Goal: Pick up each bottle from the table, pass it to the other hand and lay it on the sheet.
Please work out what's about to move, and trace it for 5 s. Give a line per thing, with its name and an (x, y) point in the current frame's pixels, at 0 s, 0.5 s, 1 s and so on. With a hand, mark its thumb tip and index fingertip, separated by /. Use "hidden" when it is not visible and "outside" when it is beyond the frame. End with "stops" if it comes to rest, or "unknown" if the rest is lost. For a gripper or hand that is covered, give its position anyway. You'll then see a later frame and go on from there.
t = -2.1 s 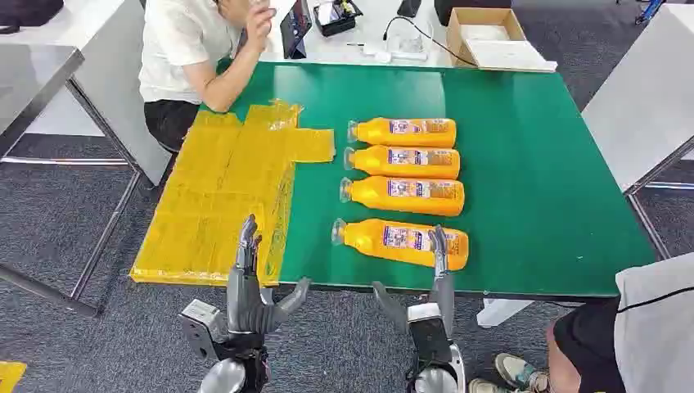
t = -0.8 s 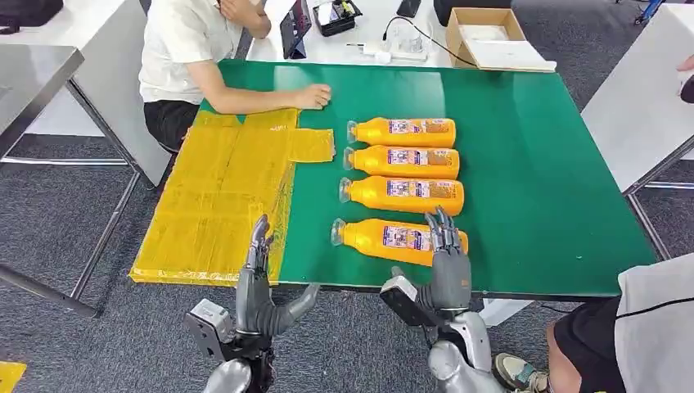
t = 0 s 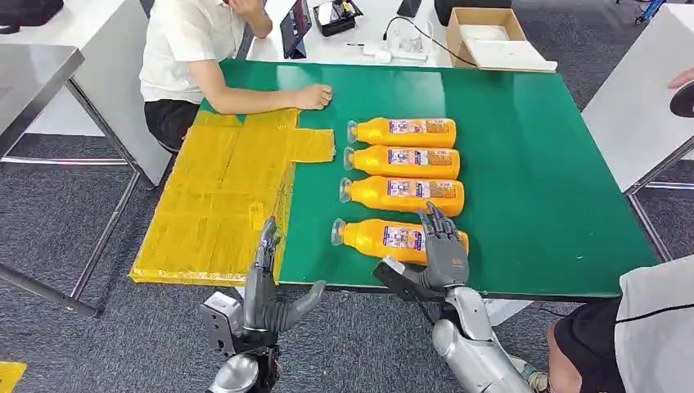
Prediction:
orange detergent bottle: (403, 242) (403, 242) (403, 241) (402, 238) (404, 228) (401, 231) (378, 241) (366, 253) (351, 257) (339, 261) (323, 261)
black and white handheld controller: (686, 101) hidden hidden (681, 98) (679, 113) (691, 118) hidden hidden hidden hidden hidden
left robot hand: (322, 282)/(272, 218) (321, 285)/(271, 221) (320, 285)/(271, 221) (321, 285)/(272, 222) (325, 285)/(283, 222) (321, 282)/(273, 218) (314, 276)/(267, 215) (312, 273)/(269, 215) (319, 277)/(287, 219) (330, 283)/(302, 222) (332, 281)/(311, 223)
right robot hand: (397, 268)/(421, 211) (404, 268)/(423, 213) (409, 268)/(429, 214) (413, 266)/(435, 214) (420, 261)/(434, 216) (418, 264)/(431, 220) (399, 278)/(409, 235) (384, 291)/(395, 246) (373, 296)/(382, 246) (362, 298)/(372, 246) (348, 298)/(357, 245)
human hand with red bracelet: (692, 104)/(669, 86) outside outside (677, 108)/(665, 88) (670, 123)/(668, 100) (687, 139)/(673, 119) outside outside outside outside outside

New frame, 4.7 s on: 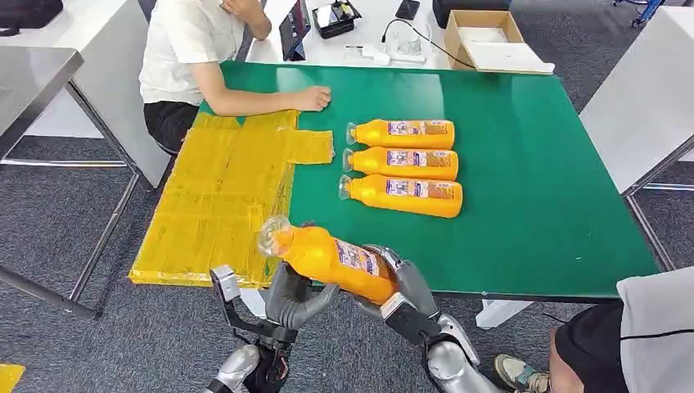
orange detergent bottle: (333, 263) (315, 259) (303, 260) (300, 263) (260, 235) (217, 202) (219, 200) (236, 216) (237, 216) (238, 220) (240, 223)
black and white handheld controller: hidden hidden hidden hidden hidden (608, 123) (549, 152) (572, 156) (600, 150) hidden hidden
left robot hand: (335, 286)/(309, 224) (329, 276)/(314, 223) (318, 274)/(312, 231) (315, 275)/(309, 238) (281, 248)/(253, 219) (243, 219)/(201, 190) (240, 222)/(227, 178) (257, 235)/(257, 197) (263, 234)/(259, 193) (276, 233)/(260, 180) (282, 233)/(254, 172)
right robot hand: (357, 299)/(367, 246) (340, 298)/(349, 245) (330, 301)/(339, 247) (323, 330)/(335, 254) (341, 334)/(367, 246) (365, 331)/(398, 234) (376, 328)/(388, 227) (365, 327)/(371, 223) (358, 330)/(365, 228) (354, 339)/(366, 236) (356, 342)/(372, 242)
human hand (seated person) on the right: (227, 9)/(221, 1) (227, 9)/(221, 1) (228, 9)/(224, 1) (238, 7)/(234, 0) (241, 7)/(236, 0) (241, 8)/(236, 0) (241, 8)/(237, 0) (241, 9)/(238, 0) (241, 10)/(238, 1) (238, 9)/(234, 0) (236, 14)/(233, 6)
human hand with red bracelet: outside outside outside outside outside (601, 82)/(570, 91) (535, 116)/(513, 123) (553, 122)/(530, 132) (578, 114)/(554, 126) outside outside

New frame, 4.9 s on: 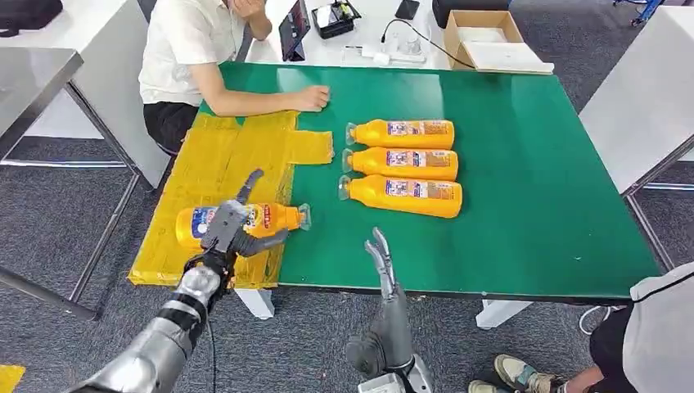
orange detergent bottle: (240, 223) (240, 223) (241, 223) (244, 214) (253, 169) (263, 124) (267, 106) stops
orange detergent bottle: (403, 195) (408, 211) (413, 226) (416, 239) (416, 238) (415, 237) (414, 235) (413, 233) (397, 236) (371, 243) (358, 241)
black and white handheld controller: hidden hidden hidden (660, 72) (650, 84) (641, 95) (636, 99) (632, 96) hidden hidden hidden
left robot hand: (286, 232)/(260, 170) (266, 237)/(227, 178) (246, 242)/(193, 185) (235, 248)/(172, 191) (261, 257)/(204, 192) (287, 266)/(237, 192) (299, 271)/(253, 193) (301, 273)/(259, 194) (300, 281)/(263, 207) (295, 293)/(267, 228) (297, 297)/(269, 230)
right robot hand: (351, 346)/(367, 242) (374, 327)/(394, 240) (397, 308)/(421, 237) (416, 290)/(443, 233) (422, 281)/(447, 223) (427, 272)/(452, 212) (429, 266)/(450, 210) (428, 262)/(444, 214) (416, 267)/(429, 223) (397, 278)/(409, 235) (383, 278)/(395, 232)
human hand (seated person) on the left: (320, 88)/(330, 93) (313, 134)/(325, 139) (305, 179)/(320, 185) (299, 208)/(315, 214) (299, 169)/(312, 179) (298, 130)/(308, 143) (300, 122)/(309, 135) (303, 135)/(311, 145) stops
human hand (seated person) on the right: (235, 9)/(231, 0) (240, 34)/(241, 31) (245, 59)/(250, 62) (247, 74)/(257, 80) (243, 45)/(249, 47) (239, 17)/(241, 13) (236, 7)/(233, 0) (232, 9)/(225, 0) (235, 9)/(227, 0) (243, 8)/(235, 0) (243, 8)/(235, 0)
human hand with red bracelet: outside outside outside (655, 87)/(627, 64) (645, 99)/(620, 78) (635, 111)/(612, 92) (630, 113)/(608, 97) (629, 108)/(605, 96) outside outside outside

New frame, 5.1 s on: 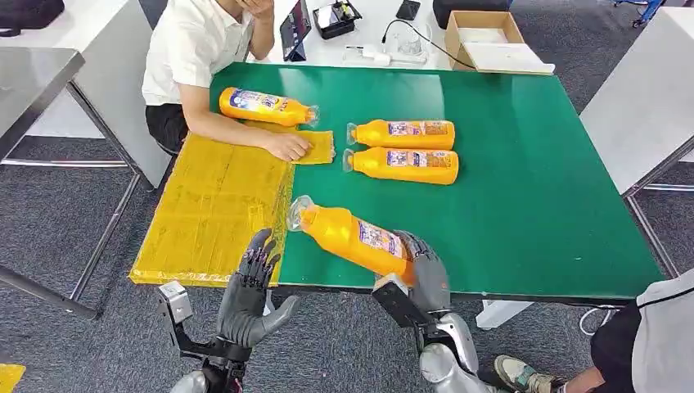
orange detergent bottle: (358, 240) (327, 239) (293, 245) (286, 247) (285, 249) (281, 248) (268, 235) (255, 221) (241, 207) (232, 196) (238, 210)
black and white handheld controller: hidden hidden hidden hidden hidden hidden hidden hidden hidden (650, 177) (625, 178)
left robot hand: (296, 295)/(269, 230) (303, 290)/(275, 231) (313, 284)/(286, 217) (309, 275)/(283, 207) (305, 268)/(280, 209) (302, 262)/(280, 219) (290, 248)/(264, 209) (278, 234)/(248, 200) (266, 221)/(236, 188) (260, 218)/(245, 173) (265, 229)/(263, 190)
right robot hand: (383, 278)/(395, 232) (355, 276)/(368, 224) (325, 281)/(336, 225) (312, 285)/(321, 229) (306, 288)/(312, 234) (304, 290)/(310, 238) (304, 292)/(318, 234) (304, 294)/(327, 230) (304, 296)/(334, 227) (296, 301)/(328, 230) (280, 315)/(309, 239)
human hand (seated person) on the right: (243, 8)/(235, 0) (243, 8)/(235, 0) (243, 8)/(235, 0) (243, 8)/(235, 0) (243, 8)/(235, 0) (243, 8)/(235, 0) (243, 8)/(235, 0) (243, 9)/(235, 1) (241, 10)/(232, 1) (231, 12)/(219, 1) (229, 14)/(216, 3)
human hand with red bracelet: outside outside outside outside outside outside outside outside outside (624, 134)/(592, 147) (597, 143)/(565, 156)

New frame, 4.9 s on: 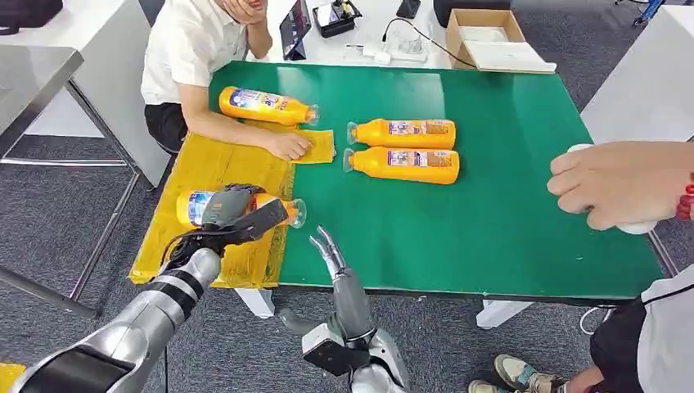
orange detergent bottle: (239, 210) (236, 214) (237, 222) (237, 224) (237, 224) (237, 224) (240, 209) (248, 171) (255, 134) stops
orange detergent bottle: (403, 165) (403, 165) (403, 165) (403, 165) (403, 188) (403, 217) (403, 234) (403, 231) (403, 229) (402, 226) (402, 221)
black and white handheld controller: (613, 189) (672, 136) hidden hidden hidden hidden (685, 60) (674, 62) (663, 65) (643, 67) (655, 75)
left robot hand: (265, 228)/(262, 190) (267, 232)/(266, 192) (292, 241)/(288, 183) (292, 233)/(268, 167) (253, 230)/(228, 172) (207, 229)/(187, 181) (184, 231)/(168, 188) (198, 235)/(185, 191) (211, 239)/(202, 193) (220, 236)/(211, 193) (226, 232)/(217, 188)
right robot hand: (281, 314)/(311, 238) (275, 321)/(301, 242) (271, 325)/(295, 247) (277, 336)/(301, 259) (314, 321)/(340, 250) (359, 300)/(388, 235) (391, 280)/(421, 221) (405, 265)/(432, 210) (419, 250)/(444, 199) (425, 250)/(442, 203) (429, 250)/(440, 207)
human hand (seated person) on the left: (303, 138)/(311, 147) (302, 139)/(310, 147) (302, 138)/(311, 147) (304, 137)/(312, 147) (325, 158)/(327, 170) (350, 185)/(346, 199) (353, 193)/(346, 209) (321, 174)/(320, 188) (288, 155)/(294, 167) (273, 179)/(280, 191) (275, 179)/(282, 191)
human hand (seated person) on the right: (231, 12)/(219, 1) (221, 21)/(204, 10) (225, 18)/(211, 5) (245, 11)/(238, 2) (252, 11)/(247, 1) (255, 11)/(250, 2) (254, 11)/(249, 2) (246, 7)/(241, 1) (239, 4)/(233, 0) (239, 8)/(231, 0) (242, 10)/(234, 1)
human hand with red bracelet: (583, 151)/(552, 165) (651, 112)/(617, 122) outside outside outside outside (685, 68)/(661, 44) (672, 75)/(644, 55) (659, 82)/(627, 66) (637, 82)/(614, 65) (653, 80)/(626, 84)

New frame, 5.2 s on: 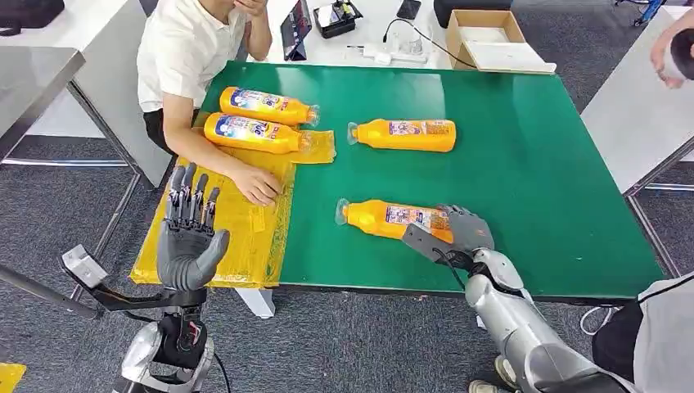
orange detergent bottle: (402, 221) (382, 224) (367, 229) (329, 242) (291, 255) (285, 254) (274, 258) (264, 264) (261, 270) (217, 245) (221, 237)
black and white handheld controller: (682, 56) hidden hidden hidden hidden hidden hidden hidden hidden (587, 152) (531, 156)
left robot hand: (226, 231)/(217, 188) (258, 265)/(241, 224) (281, 291)/(241, 231) (300, 294)/(262, 236) (319, 297)/(284, 241) (310, 291)/(282, 236) (298, 277)/(283, 217) (291, 277)/(284, 237) (288, 284)/(282, 241) (252, 255)/(193, 249) (236, 258)/(232, 211)
right robot hand: (429, 250)/(440, 207) (407, 262)/(419, 220) (381, 276)/(402, 230) (353, 288)/(370, 238) (325, 301)/(337, 245) (317, 302)/(329, 245) (305, 304)/(320, 249) (299, 313)/(308, 251) (293, 326)/(316, 252) (344, 331)/(363, 263) (388, 318)/(395, 241)
human hand (seated person) on the left: (275, 179)/(282, 191) (275, 180)/(282, 193) (274, 179)/(281, 191) (275, 179)/(282, 191) (276, 179)/(283, 191) (275, 180)/(282, 192) (273, 180)/(280, 192) (280, 162)/(283, 170) (281, 162)/(283, 169) (276, 145)/(285, 153) (276, 140)/(286, 149)
human hand (seated person) on the right: (242, 10)/(234, 1) (241, 14)/(233, 4) (242, 10)/(234, 1) (241, 10)/(233, 1) (240, 10)/(231, 1) (234, 15)/(223, 4) (230, 18)/(235, 3) (237, 18)/(241, 7) stops
human hand with red bracelet: (691, 53)/(658, 72) outside outside outside (692, 125)/(679, 152) outside outside outside outside (584, 110)/(548, 115) (522, 120)/(497, 126)

